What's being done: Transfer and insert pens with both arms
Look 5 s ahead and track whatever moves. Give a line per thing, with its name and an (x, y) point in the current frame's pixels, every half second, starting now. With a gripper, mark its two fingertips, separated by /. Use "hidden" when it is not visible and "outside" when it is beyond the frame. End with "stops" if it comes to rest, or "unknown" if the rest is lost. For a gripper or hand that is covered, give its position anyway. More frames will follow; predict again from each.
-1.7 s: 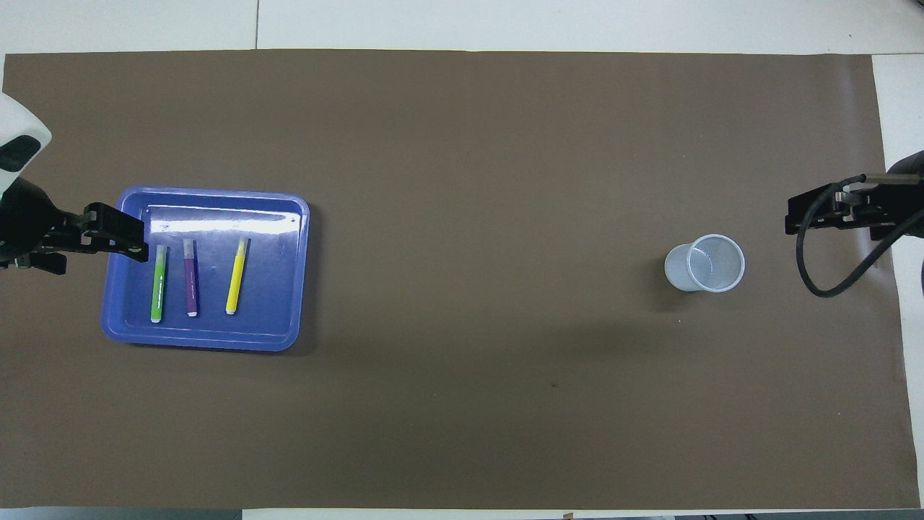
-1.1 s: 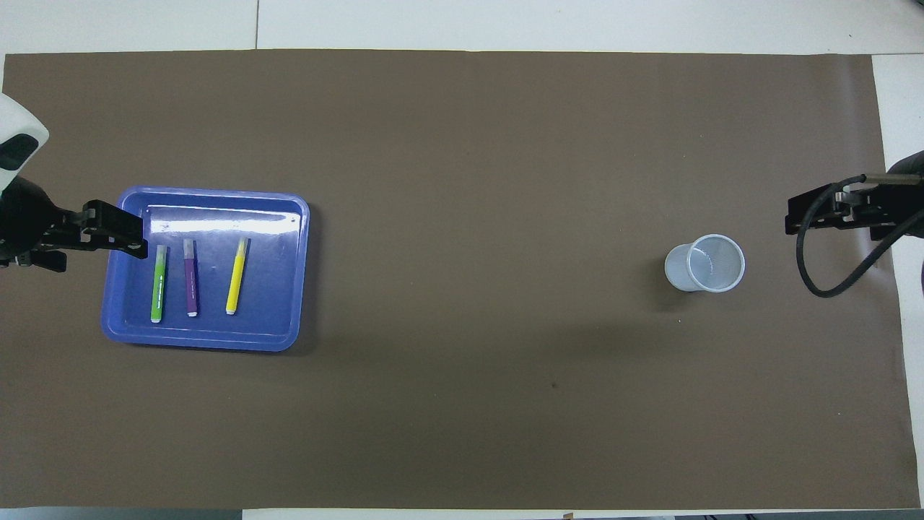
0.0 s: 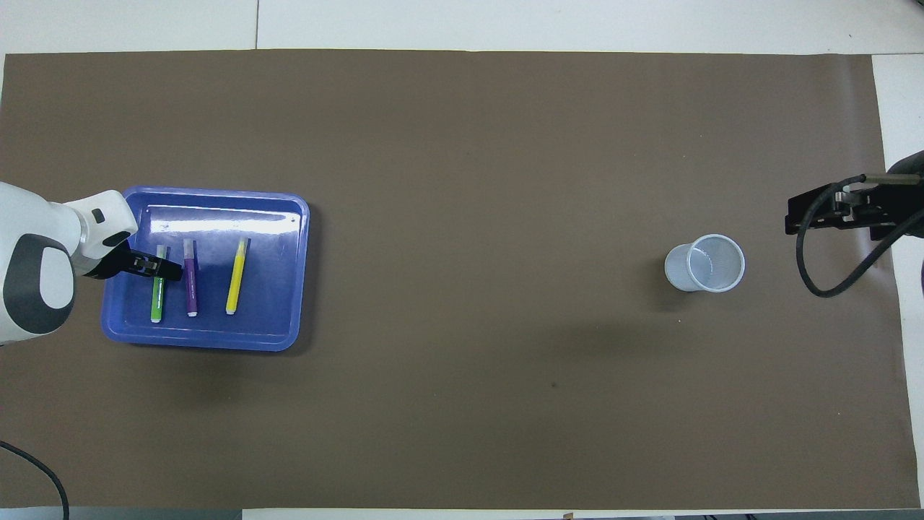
green pen: (159, 283) (159, 283) (159, 283) (158, 283) (154, 282) (147, 262) (224, 260) (304, 275) (371, 290) (407, 296) (407, 302)
robot's left gripper: (176, 272)/(135, 264) (177, 274)/(142, 266) (172, 276)/(140, 270) (167, 281)/(146, 277) (160, 280)/(152, 278) (150, 255)/(140, 255) (224, 238)/(214, 246) (318, 263)/(312, 277) (377, 285)/(377, 299) (401, 289)/(402, 304) (401, 297)/(403, 311)
robot's right gripper: (872, 231)/(792, 226) (872, 231)/(792, 226) (872, 231)/(792, 226) (872, 231)/(792, 226) (872, 231)/(792, 226) (868, 232)/(788, 227) (795, 232)/(726, 225) (684, 245)/(623, 238) (553, 252)/(488, 230) (475, 284)/(404, 263) (475, 299)/(406, 285)

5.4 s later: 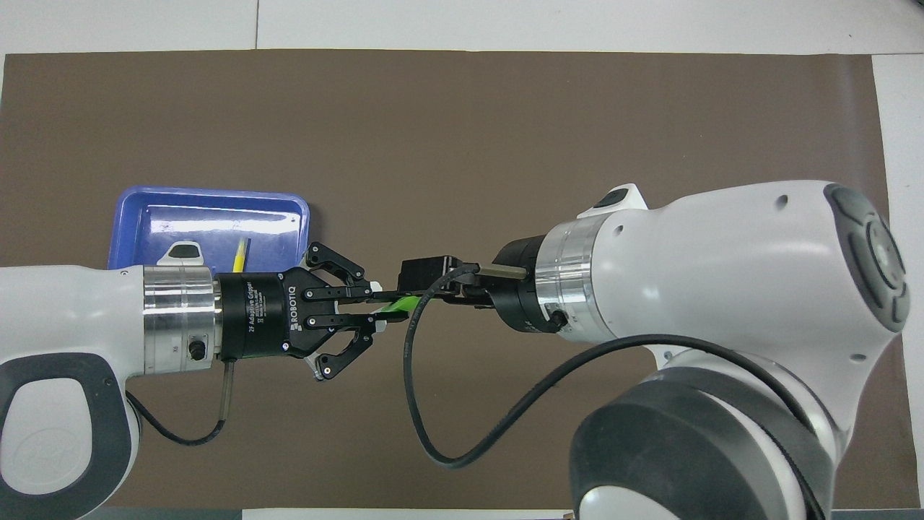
green pen: (406, 303) (406, 305) (406, 305) (407, 307) (447, 295) (570, 267) (674, 260) (718, 256) (721, 257) (712, 254) (706, 256)
robot's left gripper: (401, 296)/(403, 311) (402, 298)/(404, 312) (402, 298)/(404, 313) (404, 301)/(406, 316) (391, 274)/(400, 343) (364, 287)/(350, 362) (241, 294)/(204, 343) (200, 283)/(149, 301) (195, 268)/(143, 279) (191, 260)/(140, 271) (200, 257)/(152, 266)
robot's right gripper: (476, 299)/(407, 287) (477, 306)/(406, 299) (452, 305)/(417, 301) (435, 306)/(421, 305) (469, 292)/(456, 291) (596, 260)/(584, 260) (698, 255)/(686, 255) (753, 247)/(741, 247) (748, 254)/(737, 255) (737, 249)/(726, 249) (727, 255)/(717, 255)

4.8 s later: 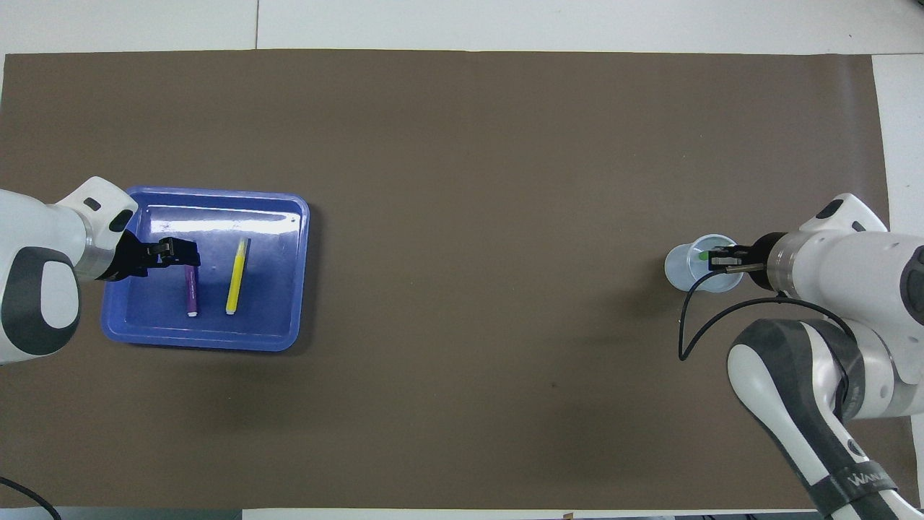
purple pen: (191, 277) (191, 277) (191, 277) (189, 277) (187, 280) (171, 276) (172, 279) (274, 273) (379, 288) (468, 323) (461, 307)
robot's left gripper: (194, 257)/(145, 268) (205, 262)/(163, 267) (199, 266)/(176, 268) (193, 268)/(184, 269) (192, 270)/(183, 271) (178, 265)/(169, 266) (175, 266)/(165, 271) (267, 260)/(261, 271) (382, 265)/(380, 278) (463, 314)/(464, 328) (455, 299)/(458, 312)
robot's right gripper: (728, 253)/(718, 254) (727, 255)/(717, 256) (738, 255)/(708, 257) (760, 250)/(702, 253) (808, 237)/(740, 240) (864, 225)/(785, 224) (872, 226)/(790, 225) (813, 228)/(738, 227) (684, 225)/(619, 212) (568, 252)/(498, 233) (537, 288)/(467, 277)

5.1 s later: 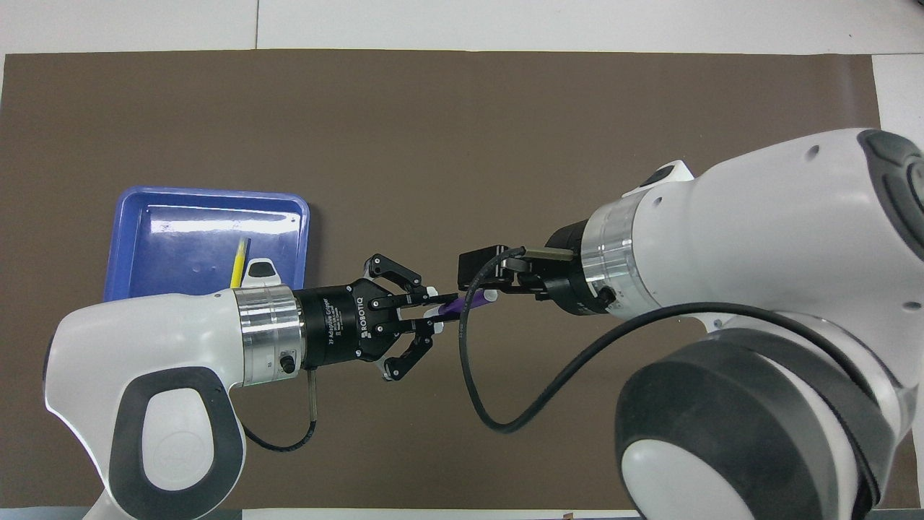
purple pen: (461, 305) (459, 303) (459, 303) (461, 300) (472, 299) (592, 282) (695, 292) (726, 287) (747, 278) (745, 276) (736, 273)
robot's left gripper: (455, 298)/(457, 311) (454, 296)/(456, 309) (453, 295)/(456, 308) (452, 294)/(455, 307) (444, 279)/(454, 314) (403, 249)/(424, 320) (291, 209)/(320, 271) (240, 194)/(274, 253) (258, 207)/(276, 276) (265, 234)/(248, 293) (256, 264)/(211, 292)
robot's right gripper: (537, 291)/(467, 281) (523, 309)/(451, 304) (493, 298)/(463, 295) (483, 297)/(469, 296) (493, 295)/(480, 294) (606, 275)/(593, 275) (724, 286)/(710, 288) (755, 288)/(742, 291) (764, 278)/(751, 282) (762, 276)/(750, 280) (752, 273)/(741, 276)

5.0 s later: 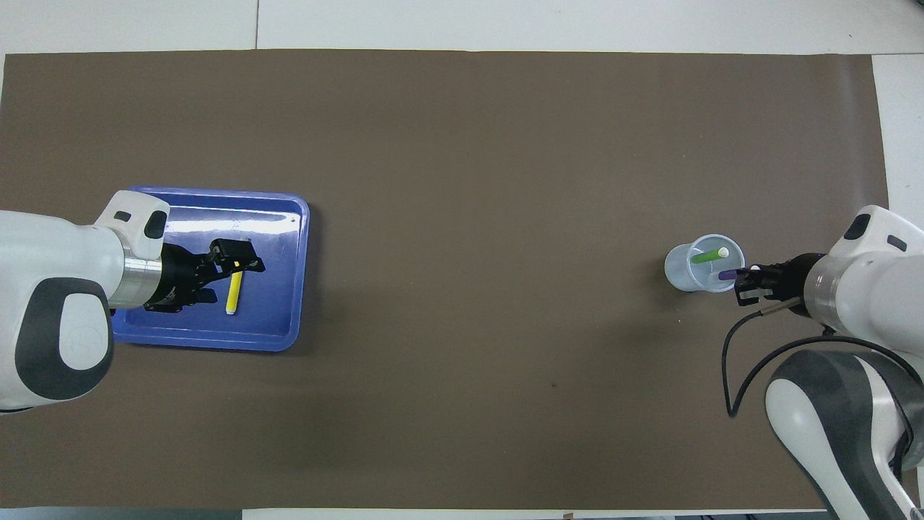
green pen: (705, 259) (705, 259) (705, 259) (705, 259) (705, 259) (705, 258) (710, 257) (725, 263) stops
purple pen: (736, 273) (731, 272) (725, 273) (720, 274) (716, 276) (712, 281) (699, 263) stops
yellow pen: (237, 276) (237, 276) (236, 276) (234, 276) (229, 274) (213, 263) (251, 254) (339, 259) (426, 276) (466, 295) (473, 294)
robot's left gripper: (258, 263)/(214, 292) (236, 265)/(190, 264) (252, 270)/(216, 265) (242, 270)/(225, 267) (238, 270)/(229, 268) (215, 254)/(205, 255) (257, 241)/(248, 248) (337, 245)/(332, 259) (426, 269)/(426, 284) (467, 295)/(469, 309) (467, 289)/(470, 302)
robot's right gripper: (752, 273)/(741, 276) (747, 272)/(736, 275) (742, 271)/(732, 274) (741, 269)/(730, 272) (755, 265)/(719, 275) (762, 261)/(718, 273) (775, 249)/(723, 263) (810, 247)/(750, 255) (862, 242)/(791, 246) (841, 235)/(768, 237) (711, 255)/(646, 249)

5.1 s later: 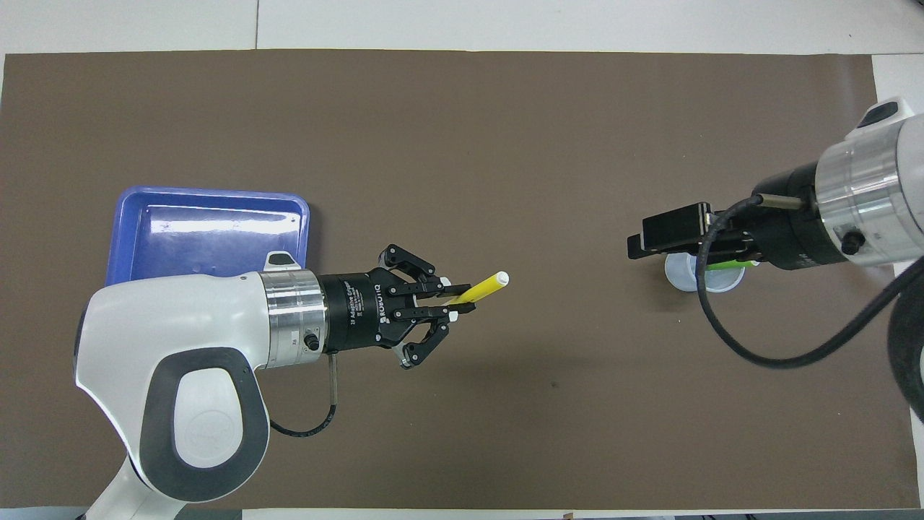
yellow pen: (474, 293) (471, 288) (471, 283) (471, 282) (471, 281) (471, 279) (484, 274) (509, 264) (617, 251) hidden hidden
robot's left gripper: (467, 289)/(470, 302) (464, 284)/(468, 297) (463, 281)/(467, 293) (462, 279)/(466, 291) (461, 278)/(466, 291) (461, 278)/(466, 291) (460, 277)/(465, 290) (444, 253)/(464, 304) (391, 222)/(422, 285) (296, 184)/(333, 240) (245, 180)/(278, 241)
robot's right gripper: (701, 256)/(637, 250) (596, 258)/(528, 245) (534, 279)/(467, 261) (534, 280)/(467, 264) (519, 279)/(460, 267) (504, 271)/(467, 263) (489, 268)/(476, 265) (514, 255)/(501, 253) (641, 230)/(629, 230) (722, 233)/(710, 236) (740, 246)/(728, 249)

